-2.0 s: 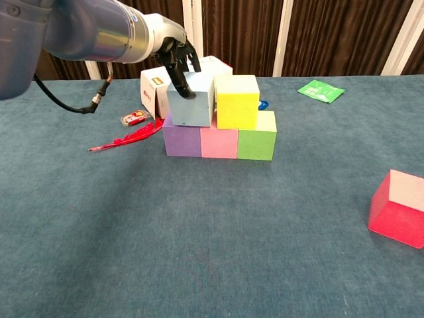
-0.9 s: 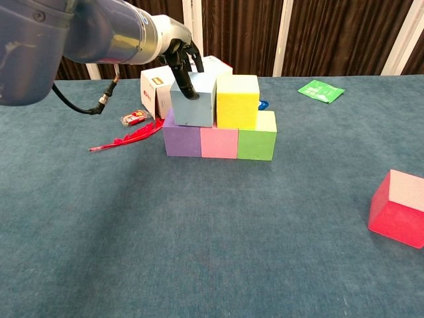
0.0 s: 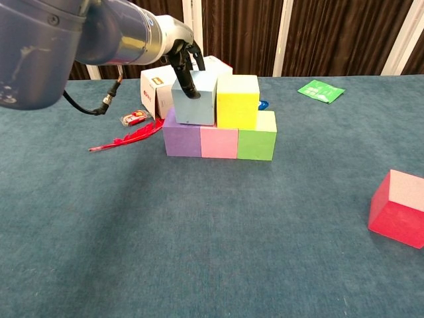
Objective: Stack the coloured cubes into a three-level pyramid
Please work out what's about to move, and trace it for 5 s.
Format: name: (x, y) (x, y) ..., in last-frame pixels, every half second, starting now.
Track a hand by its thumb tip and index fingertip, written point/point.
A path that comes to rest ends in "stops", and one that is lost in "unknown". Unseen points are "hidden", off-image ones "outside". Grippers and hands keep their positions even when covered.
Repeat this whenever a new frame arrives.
left robot hand: (197, 96)/(203, 73) (198, 99)/(204, 70) (201, 77)/(206, 41) (205, 42)/(209, 0) outside outside outside outside outside outside outside
right robot hand: outside outside outside outside outside outside (414, 208)/(393, 124) (414, 201)/(396, 120) (409, 206)/(391, 124) (408, 217)/(393, 136) (416, 225)/(401, 152)

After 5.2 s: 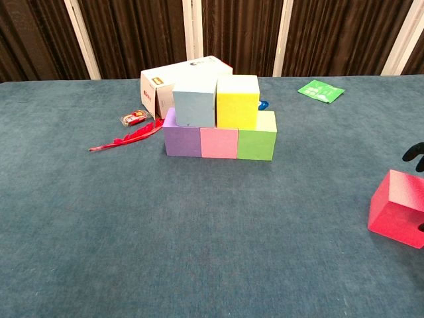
red cube: (402, 208) (402, 208) (401, 208) (400, 205) (400, 184) (420, 45) (321, 12) (248, 19) (219, 44) (212, 54) (212, 57)
right robot hand: (419, 228)/(404, 159) (417, 230)/(402, 174) (414, 228)/(404, 176) (409, 224)/(403, 174) (409, 212)/(403, 161) outside (388, 28)/(374, 0) outside (224, 51)/(215, 19) (217, 61)/(208, 30) (217, 64)/(208, 34)

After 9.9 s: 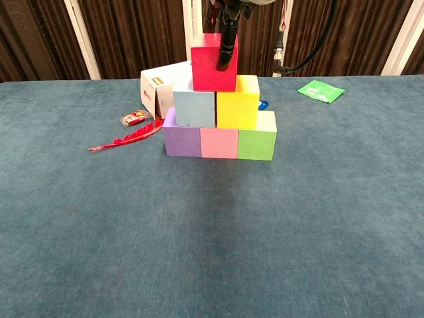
left robot hand: outside outside outside outside outside outside (20, 107)/(45, 68) (54, 109)/(83, 70) (74, 120)/(101, 82) (108, 132)/(131, 95) (133, 134)/(153, 95)
right robot hand: (221, 68)/(209, 38) (223, 68)/(208, 35) (224, 65)/(208, 23) (253, 58)/(242, 11) (331, 59)/(324, 4) (401, 57)/(399, 2) (411, 41)/(421, 0) outside outside outside outside

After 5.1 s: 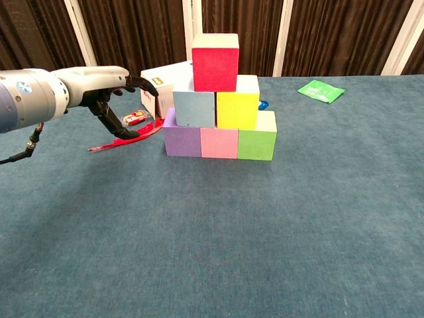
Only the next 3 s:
left robot hand: (138, 134)/(157, 95) (146, 140)/(163, 100) (154, 142)/(172, 102) (160, 145)/(177, 104) (155, 142)/(172, 100) (142, 137)/(160, 94) outside

